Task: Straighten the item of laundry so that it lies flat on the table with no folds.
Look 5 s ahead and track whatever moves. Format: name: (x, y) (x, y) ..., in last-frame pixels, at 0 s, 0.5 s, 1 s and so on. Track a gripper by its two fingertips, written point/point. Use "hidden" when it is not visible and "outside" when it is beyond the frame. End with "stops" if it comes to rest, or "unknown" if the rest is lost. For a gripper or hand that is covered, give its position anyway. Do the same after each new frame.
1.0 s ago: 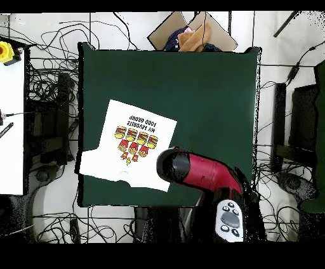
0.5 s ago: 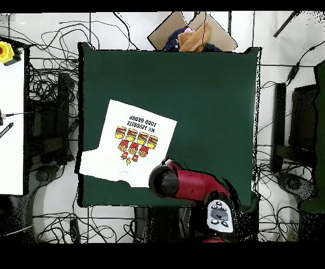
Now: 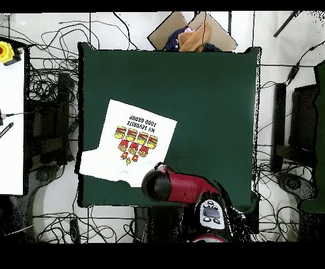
gripper: (171, 171)/(171, 171) (168, 174)/(168, 174) (161, 176)/(161, 176) (161, 176)/(161, 176) (160, 177)/(160, 177) (159, 177)/(159, 177) (159, 177)/(159, 177) (161, 179)/(161, 179) (166, 179)/(166, 179) stops

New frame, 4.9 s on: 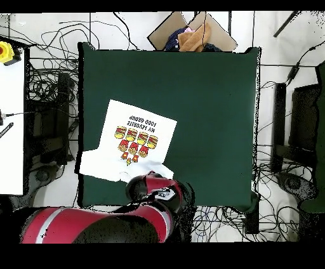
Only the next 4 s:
gripper: (166, 179)/(166, 179) (168, 179)/(168, 179) (171, 179)/(171, 179) (174, 179)/(174, 179) (174, 179)/(174, 179) (169, 175)/(169, 175) (158, 173)/(158, 173) (166, 170)/(166, 170) (187, 154)/(187, 154)

